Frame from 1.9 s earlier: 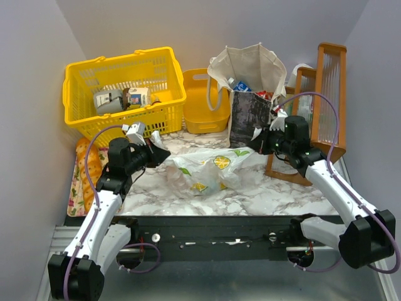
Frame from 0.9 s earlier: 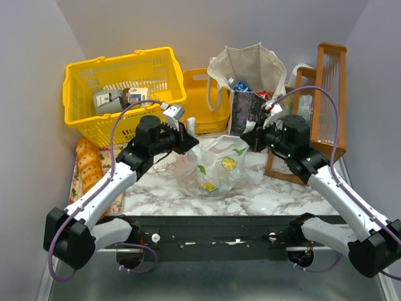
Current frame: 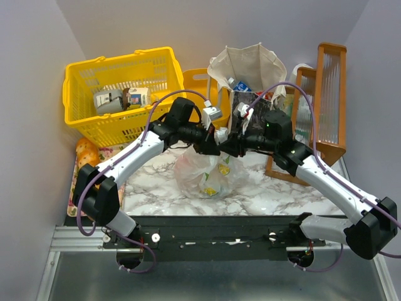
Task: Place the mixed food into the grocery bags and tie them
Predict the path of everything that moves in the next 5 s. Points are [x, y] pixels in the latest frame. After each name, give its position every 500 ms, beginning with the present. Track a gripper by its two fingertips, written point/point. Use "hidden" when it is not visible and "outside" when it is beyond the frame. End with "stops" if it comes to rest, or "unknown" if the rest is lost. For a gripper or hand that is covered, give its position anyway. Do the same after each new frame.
robot's left gripper: [221, 153]/[221, 153] [215, 154]/[215, 154] [213, 153]/[213, 153] [213, 153]/[213, 153] [216, 149]/[218, 152] [212, 151]/[217, 162] [217, 149]/[222, 159] [221, 154]/[221, 154] [219, 158]/[219, 158] [219, 164]/[219, 164] [219, 166]/[219, 166]
robot's right gripper: [216, 147]/[218, 143] [215, 151]/[221, 139] [229, 138]/[242, 124] [232, 133]/[232, 133] [217, 140]/[217, 140] [213, 138]/[213, 138] [209, 137]/[209, 137] [210, 137]/[212, 132] [221, 128]/[226, 120] [214, 131]/[214, 126] [210, 137]/[210, 132]

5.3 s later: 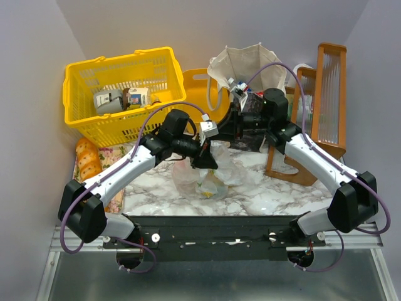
robot's left gripper: [219, 167]/[219, 167] [217, 168]/[217, 168] [212, 153]/[217, 168] [192, 137]/[205, 156] [216, 128]/[226, 145] [221, 132]/[226, 140] [221, 137]/[221, 137] [211, 138]/[211, 138] [198, 133]/[200, 134] [201, 127]/[215, 146] [211, 135]/[222, 154]
robot's right gripper: [209, 138]/[209, 135] [210, 145]/[210, 145] [211, 141]/[211, 141] [211, 140]/[211, 140] [211, 139]/[211, 139] [211, 140]/[211, 140] [214, 137]/[214, 137] [223, 129]/[223, 129] [223, 132]/[223, 132] stops

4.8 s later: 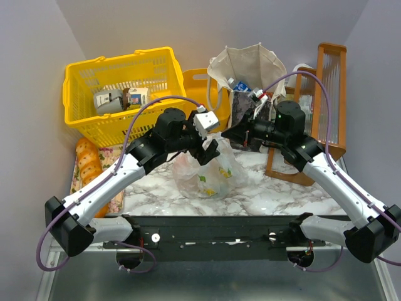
robot's left gripper: [208, 134]/[220, 153] [214, 138]/[221, 151] [208, 140]/[212, 146] [210, 144]/[210, 144] [209, 144]/[209, 144] [208, 145]/[208, 145] [210, 151]/[210, 151] [210, 151]/[210, 151] [210, 155]/[210, 155] [211, 162]/[211, 162] [211, 163]/[213, 165]
robot's right gripper: [222, 134]/[222, 134] [222, 133]/[222, 133] [224, 132]/[224, 132] [224, 139]/[224, 139] [212, 164]/[212, 164] [213, 167]/[220, 160] [214, 146]/[222, 135] [212, 149]/[212, 149] [209, 166]/[209, 166] [212, 169]/[212, 169] [213, 170]/[213, 170]

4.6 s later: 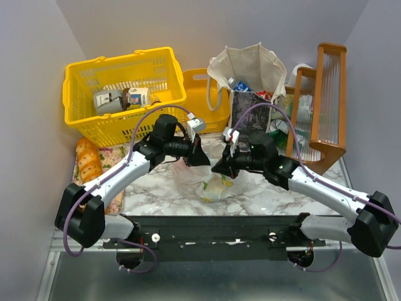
robot's right gripper: [212, 169]/[212, 169] [213, 170]/[213, 170] [214, 172]/[214, 172] [212, 174]/[212, 174] [218, 180]/[225, 161] [219, 180]/[227, 160] [216, 172]/[226, 154] [216, 159]/[216, 159] [215, 154]/[215, 154] [217, 154]/[217, 154] [215, 157]/[225, 151]

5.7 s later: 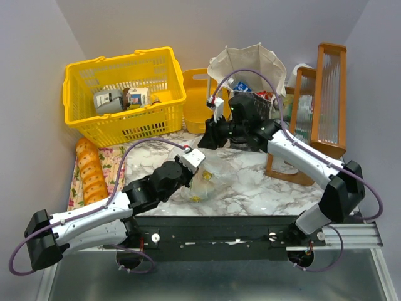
lemon-print plastic bag: [203, 172] [200, 178] [196, 184] [196, 187] [196, 187] [197, 186] [197, 186] [197, 187] [196, 189] stops
robot's right gripper: [198, 145]/[201, 143] [195, 158]/[197, 156] [199, 177]/[200, 174] [196, 176]/[197, 169] [193, 179]/[194, 175] [201, 169]/[206, 160] [206, 166]/[207, 164] [199, 173]/[200, 171] [196, 185]/[196, 177] [192, 186]/[194, 174] [189, 178]/[190, 174]

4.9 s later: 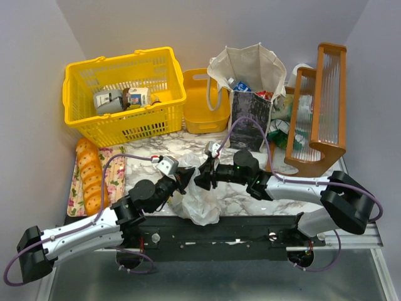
robot's left gripper: [195, 168]/[195, 168] [193, 170]/[194, 170] [182, 163]/[194, 170] [189, 168]/[189, 168] [190, 167]/[201, 168] [196, 175]/[207, 170] [201, 174]/[207, 169] [197, 174]/[197, 174] [195, 171]/[195, 171] stops
robot's right gripper: [189, 181]/[191, 174] [193, 175]/[193, 175] [201, 177]/[201, 177] [203, 176]/[203, 176] [207, 175]/[207, 175] [204, 176]/[204, 176] [203, 177]/[203, 177] [204, 184]/[209, 175] [207, 180]/[210, 173] [199, 177]/[201, 173] [199, 185]/[201, 176]

